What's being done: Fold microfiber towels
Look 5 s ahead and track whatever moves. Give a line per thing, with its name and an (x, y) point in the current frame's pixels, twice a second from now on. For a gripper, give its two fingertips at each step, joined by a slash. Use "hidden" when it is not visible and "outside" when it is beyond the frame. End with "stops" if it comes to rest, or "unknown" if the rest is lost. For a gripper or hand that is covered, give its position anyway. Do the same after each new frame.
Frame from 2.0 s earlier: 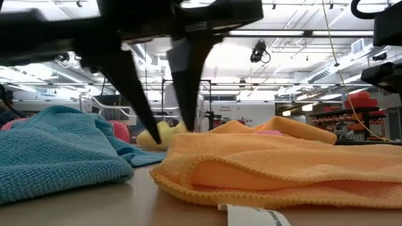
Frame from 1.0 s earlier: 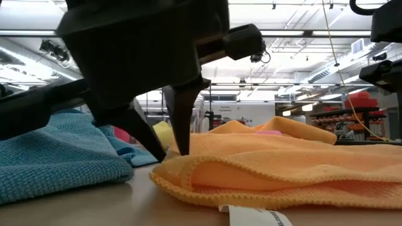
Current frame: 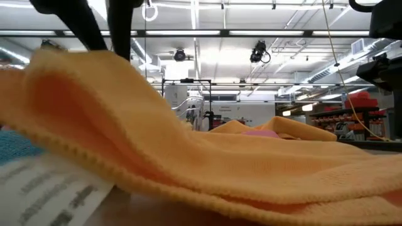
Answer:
orange microfiber towel: (195, 160) (220, 154) (267, 151) (320, 141) (336, 151) (342, 157) (342, 160) (342, 162) stops
robot's left gripper: (125, 88)/(119, 89) (180, 85)/(174, 87) (243, 72)/(237, 76) (312, 91)/(309, 93) (358, 109)/(357, 110) (395, 117)/(395, 118) outside outside (342, 122)/(333, 142) (322, 115)/(319, 125) (281, 141)/(278, 149)
robot's right gripper: outside outside outside outside outside outside outside outside outside outside/(370, 89) outside/(366, 150)

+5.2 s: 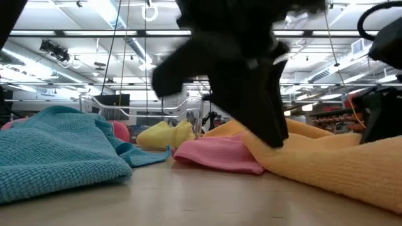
orange microfiber towel: (339, 163) (339, 163) (339, 163) (343, 163) (352, 164) (355, 165) (355, 165) (358, 160) (362, 154) (362, 147) (354, 147)
robot's left gripper: (286, 135)/(280, 144) (299, 117)/(289, 129) (292, 126)/(287, 132) (292, 126)/(286, 133) (309, 118)/(304, 124) (353, 155)/(353, 165) (366, 172)/(366, 176) (370, 181)/(371, 182) (350, 185)/(351, 187) (349, 185)/(349, 187) (345, 190)/(345, 192)
robot's right gripper: outside/(362, 150) outside outside outside outside outside outside outside outside outside/(400, 103) (343, 136)/(342, 136)

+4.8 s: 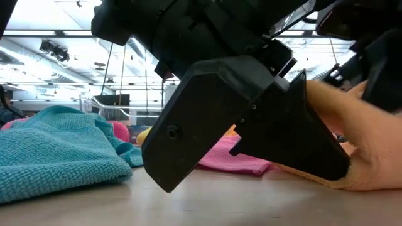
orange microfiber towel: (358, 141) (349, 154) (346, 154) (343, 154) (341, 154) (338, 155) (336, 155) (332, 154) (329, 152) (323, 150) (318, 148)
robot's left gripper: (345, 188)/(346, 190) (335, 188)/(336, 190) (336, 187)/(336, 189) (322, 145)/(322, 148) (325, 101)/(326, 104) (299, 147)/(300, 151) (294, 150)/(295, 154) (277, 160)/(278, 166) (262, 165)/(262, 171) (256, 166)/(256, 171) (257, 167)/(257, 172)
robot's right gripper: (357, 126)/(355, 127) (343, 149)/(342, 149) (335, 147)/(323, 148) (337, 155)/(322, 153) (334, 151)/(318, 150) (337, 133)/(318, 134) (372, 95)/(337, 100) outside/(328, 119) outside/(328, 137) (358, 179)/(303, 131) (338, 162)/(294, 117)

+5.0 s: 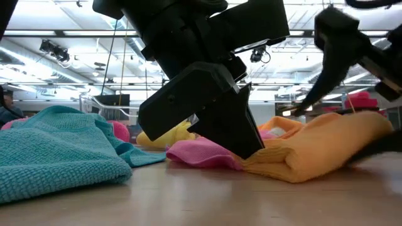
orange microfiber towel: (318, 148) (309, 148) (302, 145) (296, 136) (304, 110) (312, 84) (315, 75) (307, 68) (256, 56) (189, 52) (169, 70)
robot's left gripper: (257, 167)/(257, 172) (259, 167)/(259, 172) (262, 166)/(262, 171) (260, 110)/(260, 120) (274, 85)/(285, 116) (277, 85)/(293, 104) (297, 73)/(311, 82) (293, 83)/(298, 88) (228, 62)/(228, 62) (170, 50)/(169, 49) (159, 71)/(159, 72)
robot's right gripper: (338, 162)/(294, 117) (318, 165)/(283, 125) (311, 157)/(291, 137) (308, 138)/(302, 133) (316, 93)/(311, 91) (314, 85)/(309, 85) (307, 73)/(303, 74) (312, 72)/(305, 73) (349, 30)/(321, 44) (352, 46)/(326, 56) (341, 48)/(319, 56)

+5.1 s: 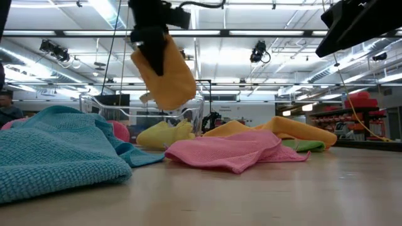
orange microfiber towel: (165, 74) (168, 82) (163, 97) (163, 102) (168, 109) (172, 115) (172, 112) (171, 113) (170, 113) (169, 121) (168, 124)
robot's left gripper: (161, 75)/(161, 75) (163, 80)/(163, 81) (156, 97)/(156, 98) (159, 106)/(159, 108) (165, 118)/(164, 119) (171, 125)/(168, 130) (177, 107)/(171, 114) (175, 96)/(169, 100) (164, 93)/(159, 96) (169, 118)/(167, 120) (168, 116)/(166, 117)

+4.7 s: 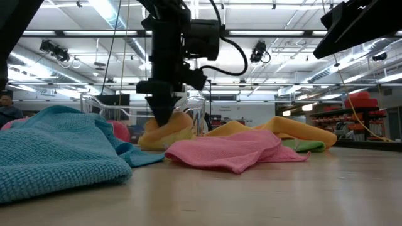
orange microfiber towel: (168, 126) (169, 122) (170, 118) stops
pink microfiber towel: (234, 151) (234, 151) (234, 151) (234, 151) (234, 151) (234, 151) (235, 151) (236, 151) (237, 152) (248, 142) (267, 124)
robot's left gripper: (165, 128)/(163, 130) (175, 108)/(173, 109) (165, 95)/(161, 96) (163, 82)/(161, 82) (167, 70)/(165, 68) (171, 52)/(171, 52) (172, 60)/(172, 60) (171, 62)/(171, 62) (171, 62)/(171, 62) (172, 60)/(171, 59) (172, 57)/(169, 54)
robot's right gripper: (337, 49)/(316, 57) (341, 58)/(320, 63) (361, 54)/(334, 61) (313, 80)/(301, 81) (264, 106)/(260, 104) (256, 119)/(250, 113) (259, 129)/(231, 119) (238, 171)/(219, 159) (235, 170)/(234, 169) (254, 84)/(253, 84) outside

